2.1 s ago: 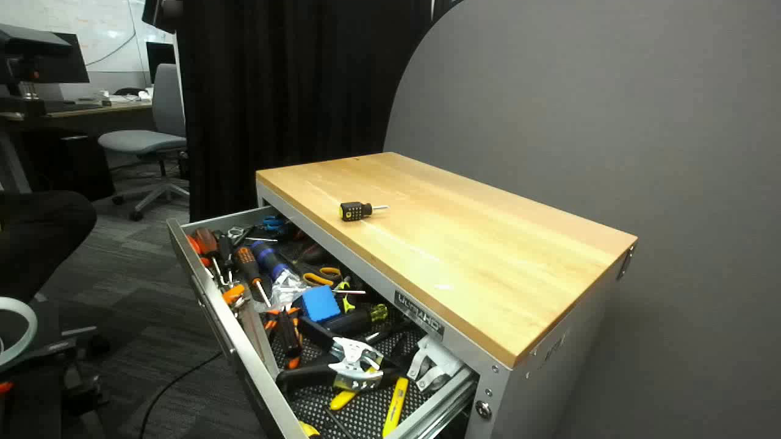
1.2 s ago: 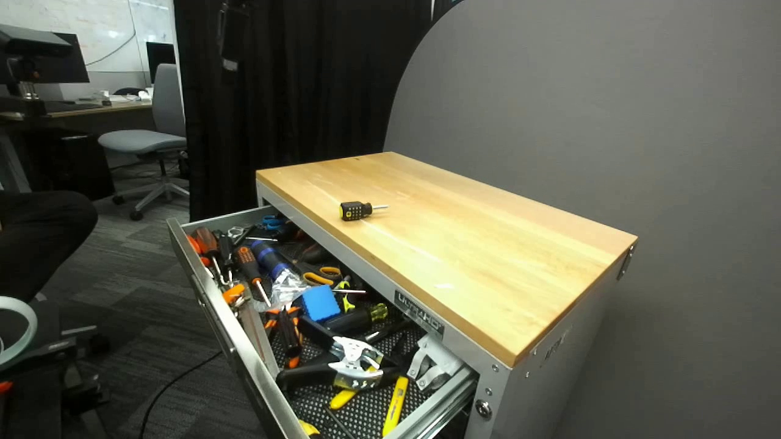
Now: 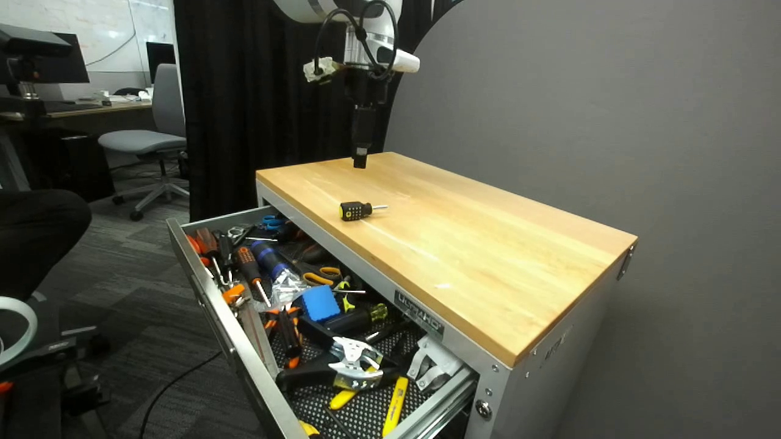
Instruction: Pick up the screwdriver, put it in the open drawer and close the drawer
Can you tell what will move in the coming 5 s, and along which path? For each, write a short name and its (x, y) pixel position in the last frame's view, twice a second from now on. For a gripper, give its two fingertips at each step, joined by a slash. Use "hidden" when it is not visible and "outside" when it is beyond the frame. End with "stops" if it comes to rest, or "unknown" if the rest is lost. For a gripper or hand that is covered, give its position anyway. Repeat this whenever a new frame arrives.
stubby black and yellow screwdriver: (359, 211) (359, 211) (359, 211) (353, 209) (344, 205) (314, 221) (298, 244) (289, 280) stops
gripper: (362, 169)/(359, 161) (363, 194)/(361, 186) (364, 215)/(363, 208) (359, 219)/(359, 215) (346, 215)/(346, 211) (312, 232)/(316, 228) (296, 252)/(303, 247) (287, 251)/(304, 240) (282, 241)/(294, 224) (279, 246)/(300, 231) (260, 271)/(299, 263)

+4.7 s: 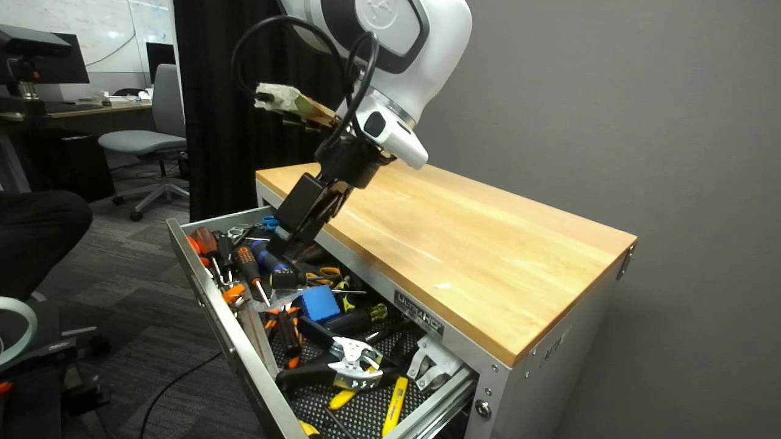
gripper: (275, 257)/(304, 244) (254, 256)/(287, 246) (253, 253)/(280, 241) (278, 294)/(310, 269) (304, 395)/(348, 356) (345, 437)/(401, 401) outside (380, 319)/(425, 307) (331, 193)/(369, 180) (269, 137)/(302, 118) (223, 147)/(250, 115)

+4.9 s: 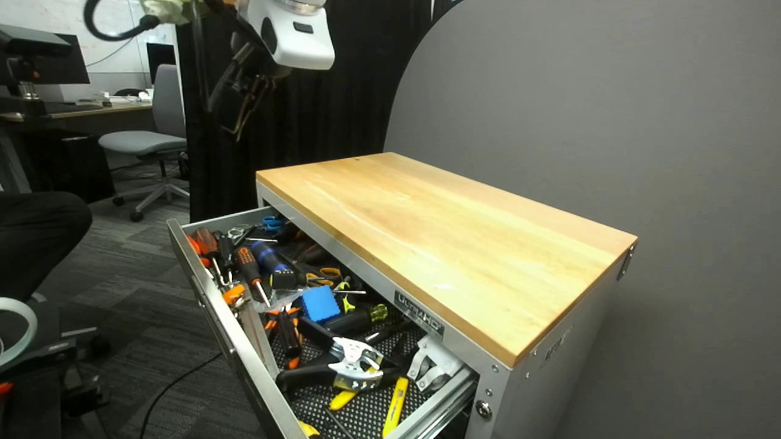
metal tool drawer: (310, 329) (310, 329) (310, 329) (311, 329) (318, 328) (338, 323) (355, 314) (360, 310) stops
gripper: (231, 140)/(258, 109) (193, 228)/(227, 187) (148, 346)/(202, 288) (150, 400)/(194, 356) (215, 363)/(224, 355) (276, 322)/(279, 320) (319, 300)/(321, 298) (333, 283)/(335, 281) (292, 297)/(307, 280) (236, 286)/(263, 249) (252, 214)/(259, 192)

